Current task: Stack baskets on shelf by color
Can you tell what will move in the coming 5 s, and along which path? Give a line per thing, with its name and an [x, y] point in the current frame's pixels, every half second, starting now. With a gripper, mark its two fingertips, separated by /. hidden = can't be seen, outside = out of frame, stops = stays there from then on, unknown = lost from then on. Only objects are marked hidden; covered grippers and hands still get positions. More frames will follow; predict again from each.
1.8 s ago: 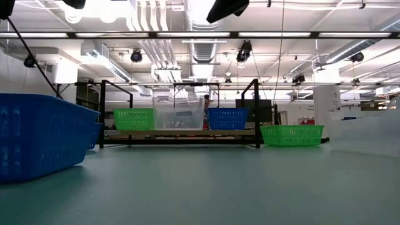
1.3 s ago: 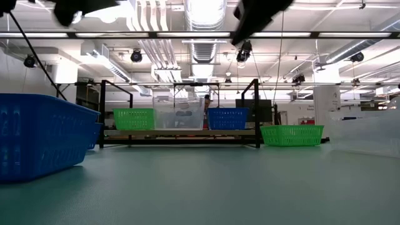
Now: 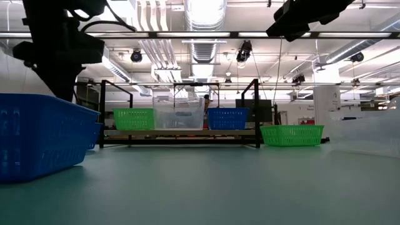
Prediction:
blue slotted basket: [74, 136] [74, 136] [86, 136] [170, 125] [185, 134] [184, 136] [184, 136] [187, 116] [199, 67] [217, 60] [224, 95]
robot's left gripper: [67, 101]/[67, 102] [66, 114]/[73, 115] [95, 129]/[98, 129] [172, 86]/[172, 86] [167, 111]/[167, 110] [166, 30]/[160, 24] [146, 3]/outside [144, 1]/outside outside outside outside
robot's right gripper: [275, 23]/[267, 30] [273, 24]/[265, 31] [271, 25]/[264, 32] [270, 24]/[264, 33] [255, 44]/[250, 51] [205, 55]/[202, 60] [173, 117]/[173, 117] [175, 136]/[175, 136] [198, 35]/[198, 35] [211, 57]/[211, 57] [218, 90]/[218, 90]

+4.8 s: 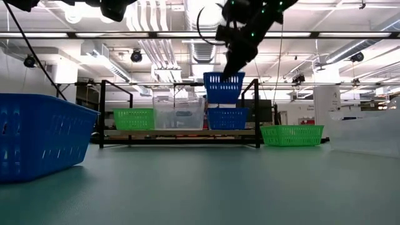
blue slotted basket: [224, 88] [225, 105] [226, 116] stops
robot's right gripper: [218, 81]/[218, 81] [219, 99]/[219, 99] [224, 94]/[224, 95] [241, 38]/[237, 42] [264, 27]/[257, 31] [268, 50]/[263, 53] [269, 53]/[264, 55] [264, 48]/[260, 50] [263, 50]/[258, 53] [257, 49]/[253, 51] [258, 50]/[254, 52]

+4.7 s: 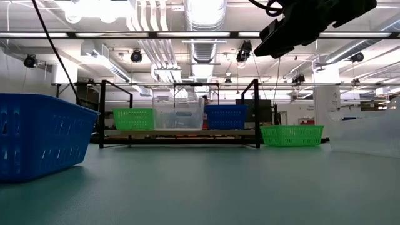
blue slotted basket: [34, 136] [34, 136] [35, 136] [46, 136] [76, 135] [102, 134] stops
robot's right gripper: [257, 49]/[253, 51] [258, 50]/[254, 52] [258, 50]/[254, 52] [258, 50]/[254, 52] [261, 56]/[257, 58] [265, 64]/[261, 66] [266, 64]/[262, 66] [267, 66]/[263, 68] [266, 65]/[262, 67] [267, 66]/[263, 68] [269, 70]/[265, 73]

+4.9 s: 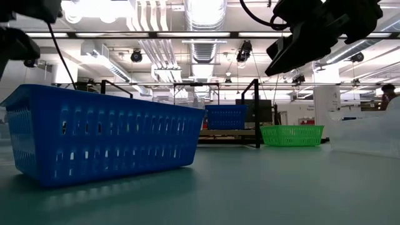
clear plastic bin: [6, 133] [9, 126] [72, 41] [168, 26] [176, 58] [178, 77] [179, 85] [180, 90] [180, 94] stops
robot's left gripper: outside outside outside outside [174, 42]/[174, 42] [177, 61]/[177, 61] [178, 69]/[178, 69] [179, 68]/[179, 68] [173, 32]/[173, 31] [154, 22]/[154, 22] [136, 12]/[136, 11]
robot's right gripper: [269, 69]/[265, 72] [269, 71]/[265, 73] [270, 71]/[266, 73] [287, 70]/[282, 73] [318, 40]/[312, 45] [327, 51]/[320, 55] [327, 51]/[320, 55] [326, 51]/[320, 55] [306, 39]/[302, 44] [256, 20]/[256, 20] [203, 31]/[204, 33]

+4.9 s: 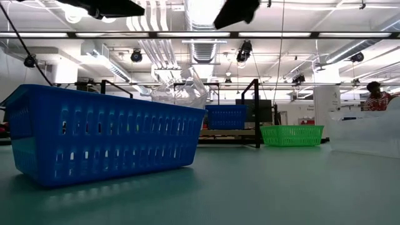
clear plastic bin: [180, 94] [180, 94] [180, 94] [180, 94] [179, 84] [179, 83] [179, 84] [179, 85] [180, 92] [180, 101] [180, 107]
robot's left gripper: [141, 12]/[141, 12] [126, 11]/[126, 11] [128, 16]/[128, 16] [128, 16]/[128, 15] [128, 15]/[128, 15] [129, 16]/[128, 16] [128, 15]/[128, 15] [128, 15]/[128, 14] stops
robot's right gripper: [212, 25]/[213, 27] [169, 41]/[172, 41] [173, 81]/[174, 79] [175, 88]/[176, 87] [174, 76]/[174, 76] [167, 60]/[167, 60] [167, 51]/[167, 51] [177, 66]/[177, 66] [179, 76]/[179, 76] [177, 84]/[179, 83] [186, 68]/[188, 68]

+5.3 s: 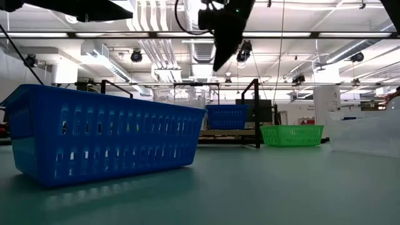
robot's left gripper: [131, 15]/[130, 15] [131, 15]/[131, 15] [131, 15]/[131, 15] [131, 15]/[131, 15] [118, 66]/[118, 66] [131, 87]/[131, 87] [135, 100]/[135, 100] [128, 105]/[128, 105] [119, 106]/[119, 106] [124, 107]/[124, 107] [127, 104]/[127, 104]
robot's right gripper: [211, 73]/[212, 73] [230, 107]/[230, 107] [235, 106]/[235, 106] [231, 72]/[231, 72] [244, 32]/[244, 32] [266, 48]/[266, 48] [282, 38]/[282, 38] [284, 35]/[284, 35] stops

